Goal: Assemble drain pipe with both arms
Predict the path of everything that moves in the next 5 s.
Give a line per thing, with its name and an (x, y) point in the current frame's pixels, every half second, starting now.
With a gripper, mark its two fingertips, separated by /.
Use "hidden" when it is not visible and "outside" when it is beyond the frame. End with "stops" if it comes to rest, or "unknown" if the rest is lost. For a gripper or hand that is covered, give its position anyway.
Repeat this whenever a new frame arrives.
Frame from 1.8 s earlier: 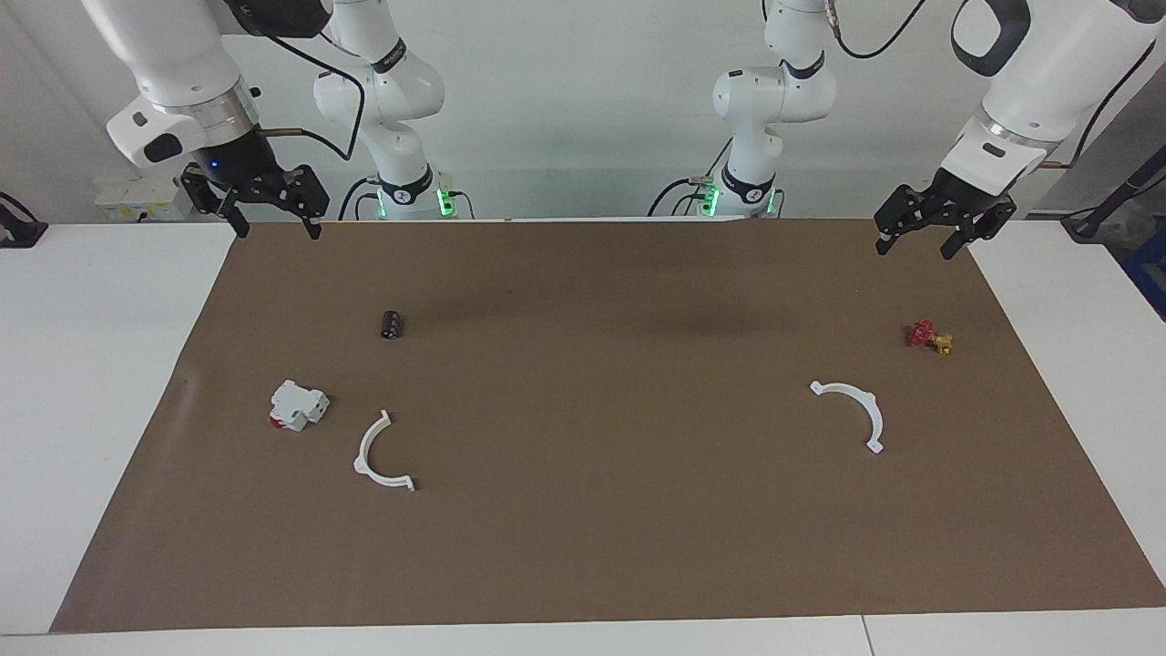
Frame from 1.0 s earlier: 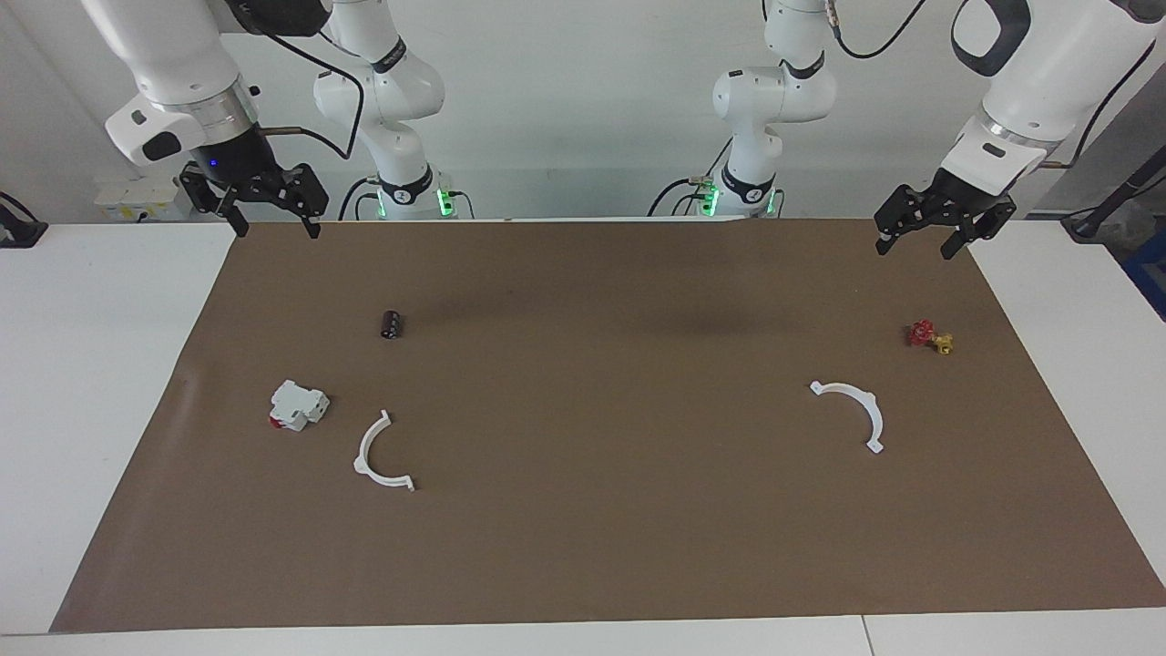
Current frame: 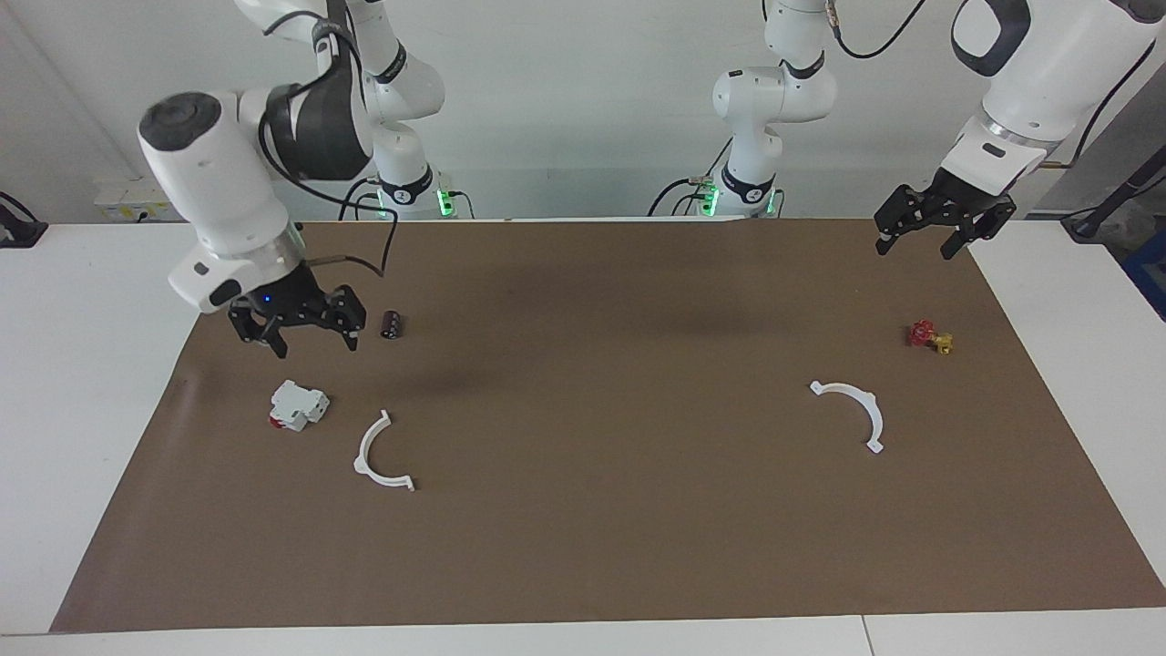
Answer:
white half-ring pipe clamp: (383, 452) (383, 452) (383, 452) (384, 451) (395, 444) (477, 410) (564, 377) (594, 369) stops
robot's left gripper: (886, 249)/(946, 253) (886, 249)/(946, 253) (886, 249)/(946, 253) (886, 249)/(946, 253) (874, 247)/(935, 251) (902, 246)/(960, 247) (891, 275)/(946, 273) (870, 336)/(917, 329) (856, 374)/(896, 365) (844, 406)/(879, 395) (853, 408)/(871, 401)
robot's right gripper: (284, 350)/(349, 344) (324, 459)/(382, 434) (335, 484)/(381, 455) (357, 479)/(378, 465) (368, 472)/(379, 465) (452, 419)/(464, 415) (545, 384)/(557, 382) (571, 383)/(581, 380) (579, 377)/(589, 375) (577, 378)/(592, 374) (538, 380)/(589, 372)

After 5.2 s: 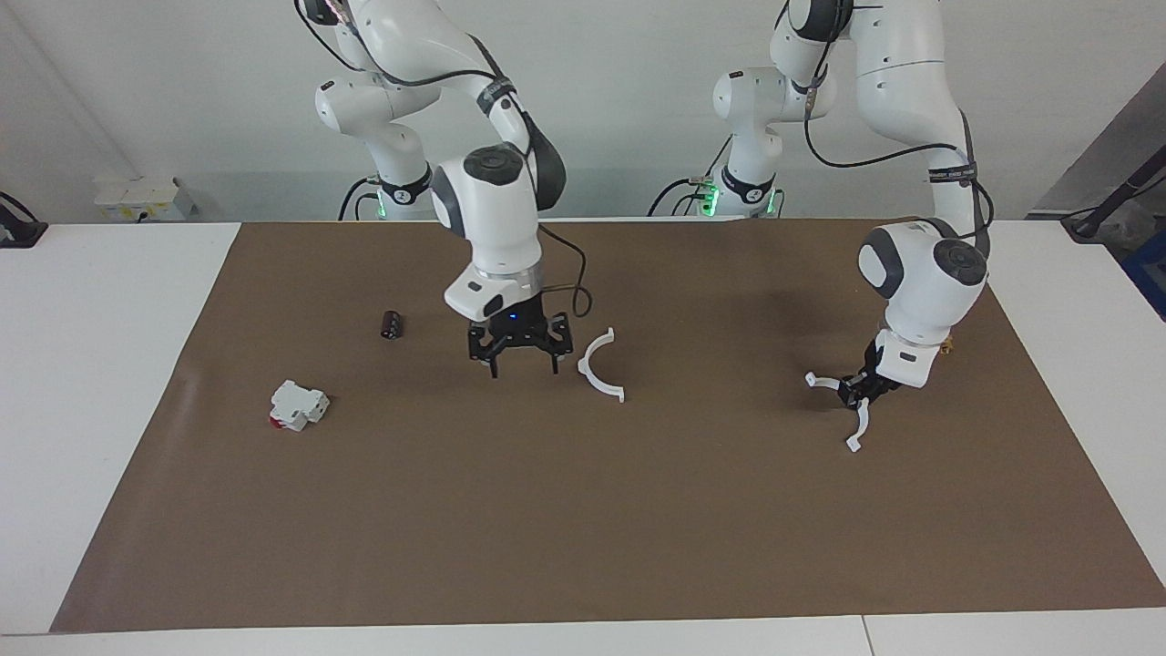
white half-ring pipe clamp: (840, 410) (807, 415) (726, 397) (669, 381) (653, 372) (647, 368) (643, 366) stops
robot's left gripper: (856, 407)/(867, 403) (819, 415)/(832, 412) (720, 402)/(734, 402) (678, 386)/(691, 386) (656, 371)/(669, 371) (653, 367)/(666, 367) stops
robot's right gripper: (499, 376)/(554, 372) (353, 339)/(413, 349) (247, 268)/(312, 275) (240, 229)/(307, 236) stops

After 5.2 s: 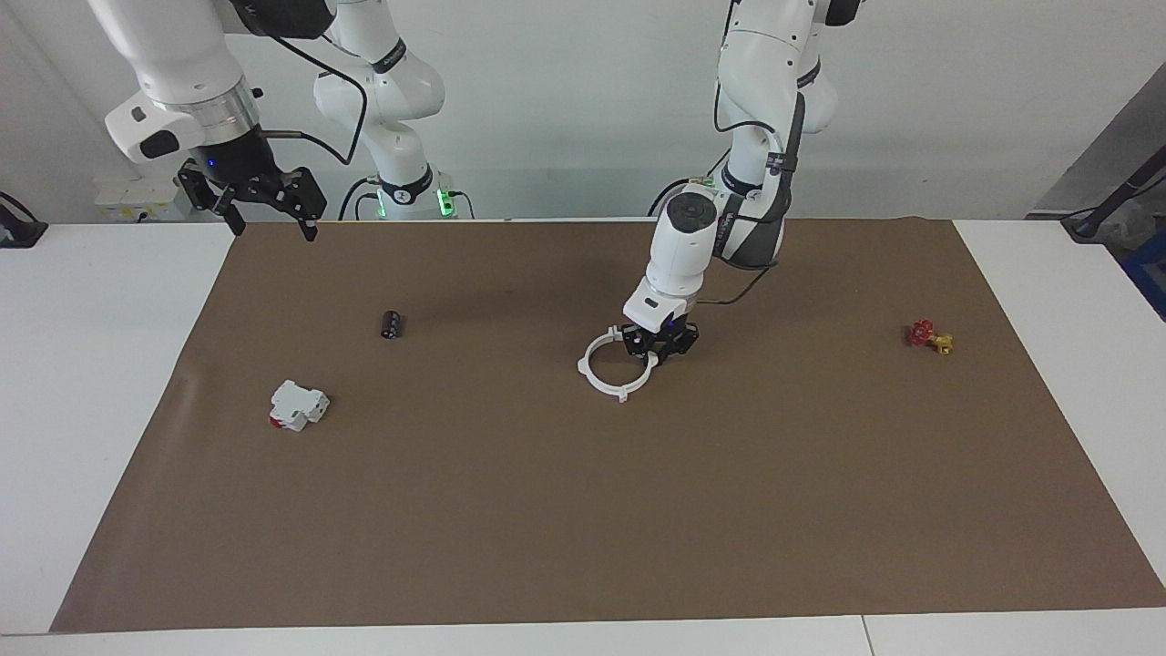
robot's left gripper: (645, 365)/(658, 364) (635, 363)/(667, 362) (629, 362)/(673, 361) (626, 365)/(670, 363) (618, 366)/(660, 361) (615, 366)/(656, 359) (616, 367)/(658, 359) (657, 354)/(705, 352) (744, 323)/(796, 325) (844, 280)/(901, 284) (884, 255)/(947, 259)

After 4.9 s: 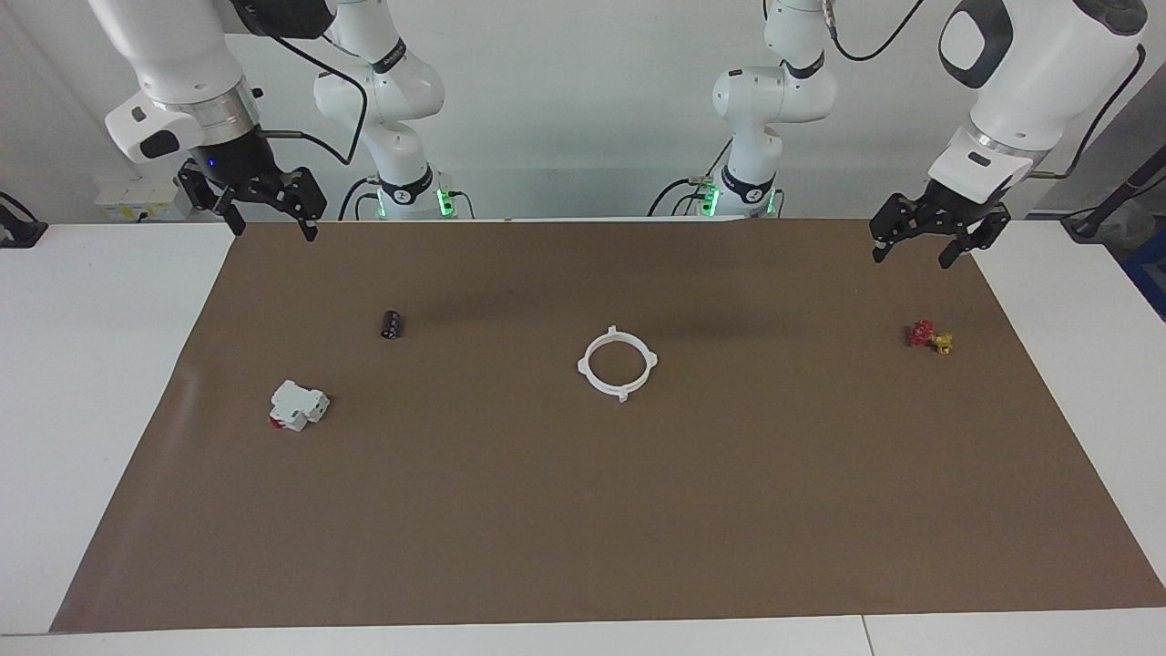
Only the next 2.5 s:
robot's left gripper: (882, 257)/(944, 261) (878, 232)/(941, 238) (882, 229)/(945, 235) (884, 229)/(946, 234) (880, 217)/(943, 223) (878, 215)/(941, 221)

